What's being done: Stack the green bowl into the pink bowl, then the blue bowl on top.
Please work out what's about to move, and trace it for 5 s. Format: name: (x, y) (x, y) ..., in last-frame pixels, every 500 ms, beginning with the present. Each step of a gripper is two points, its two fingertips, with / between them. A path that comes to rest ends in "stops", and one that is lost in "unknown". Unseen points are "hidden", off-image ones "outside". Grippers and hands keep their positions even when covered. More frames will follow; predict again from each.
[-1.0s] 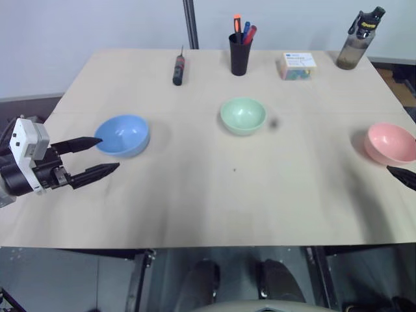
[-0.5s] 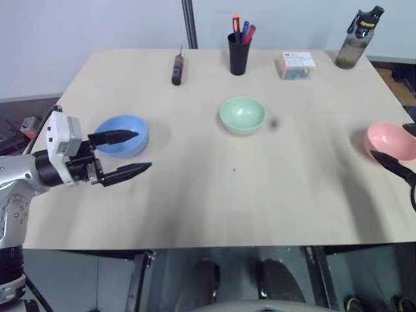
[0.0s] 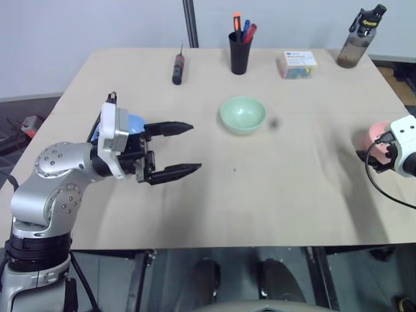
pink bowl: (391, 144) (390, 141) (280, 147) (254, 149) (252, 149) (250, 150) (250, 151) (249, 153) (248, 155) (261, 154) (261, 154)
green bowl: (243, 116) (243, 116) (245, 115) (244, 114) (241, 112) (239, 111) (236, 111) (230, 113) (224, 114) (239, 113) (239, 113)
blue bowl: (122, 136) (122, 136) (124, 135) (121, 136) (116, 137) (111, 139) (110, 140) (108, 141) (107, 142) (121, 133) (121, 133)
left gripper: (194, 127)/(202, 164) (191, 119)/(202, 154) (183, 114)/(197, 147) (180, 114)/(195, 147) (178, 119)/(195, 151) (176, 123)/(195, 155) (170, 125)/(190, 157) (166, 128)/(186, 160) (162, 131)/(183, 162) (179, 112)/(197, 142) (222, 112)/(224, 138)
right gripper: (356, 151)/(380, 138) (363, 162)/(368, 151) (264, 169)/(267, 162) (245, 157)/(249, 149) (250, 136)/(252, 130) (255, 114)/(255, 111) (254, 118)/(253, 112) (251, 121)/(249, 111) (248, 125)/(245, 111) (277, 126)/(290, 92) (314, 144)/(342, 114)

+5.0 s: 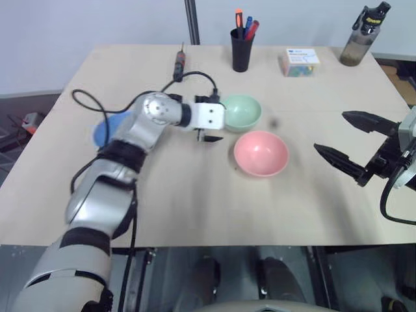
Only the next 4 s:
green bowl: (239, 113) (239, 113) (246, 131) (254, 148) (264, 152) (261, 151) (261, 151) (263, 151) (265, 151)
blue bowl: (121, 133) (120, 133) (118, 135) (116, 137) (125, 133) (122, 133) (115, 122) (177, 128) (254, 141)
left gripper: (222, 112)/(224, 138) (228, 120)/(225, 128) (221, 114)/(217, 126) (214, 108)/(210, 125) (138, 129)/(144, 143) (135, 135)/(139, 144) (131, 132)/(135, 138) (184, 132)/(185, 143) (248, 136)/(245, 153)
right gripper: (314, 144)/(342, 114) (313, 142)/(344, 112) (300, 149)/(327, 116) (287, 156)/(310, 121) (252, 148)/(265, 110) (249, 150)/(259, 112) (250, 151)/(261, 113) (278, 157)/(296, 121) (310, 164)/(336, 132)

